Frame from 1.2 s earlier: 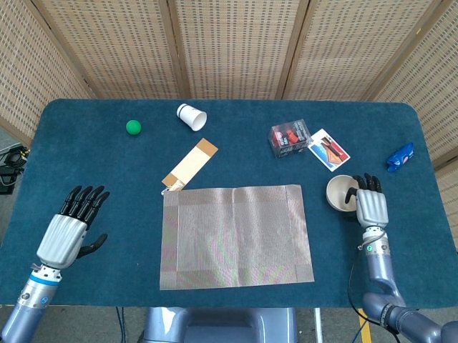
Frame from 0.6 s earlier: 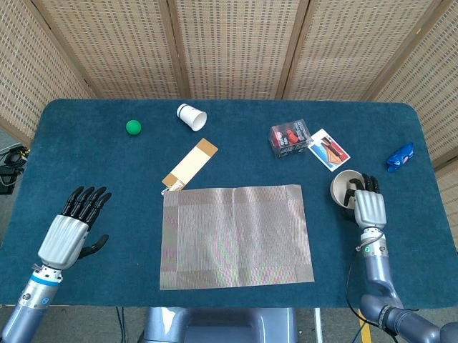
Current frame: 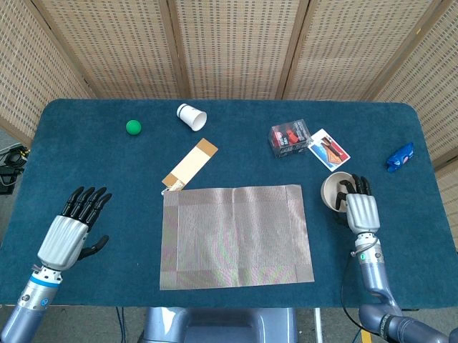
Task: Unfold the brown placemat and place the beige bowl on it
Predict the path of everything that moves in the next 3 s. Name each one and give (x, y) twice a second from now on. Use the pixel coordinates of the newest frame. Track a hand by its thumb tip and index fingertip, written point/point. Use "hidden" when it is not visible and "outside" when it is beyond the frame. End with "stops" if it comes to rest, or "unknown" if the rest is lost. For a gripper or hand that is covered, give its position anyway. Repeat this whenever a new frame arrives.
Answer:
beige bowl: (339, 191) (297, 199) (253, 214) (251, 226) (251, 234) stops
left robot hand: (107, 237)/(110, 195) (107, 238)/(111, 195) (101, 234)/(104, 191) (98, 234)/(102, 191) (96, 234)/(99, 190) (95, 233)/(98, 189) (85, 237)/(85, 193)
right robot hand: (336, 214)/(337, 209) (295, 222)/(298, 217) (255, 237)/(257, 232) (254, 248)/(255, 240) (261, 251)/(258, 233) (295, 240)/(292, 214) (351, 239)/(356, 199)

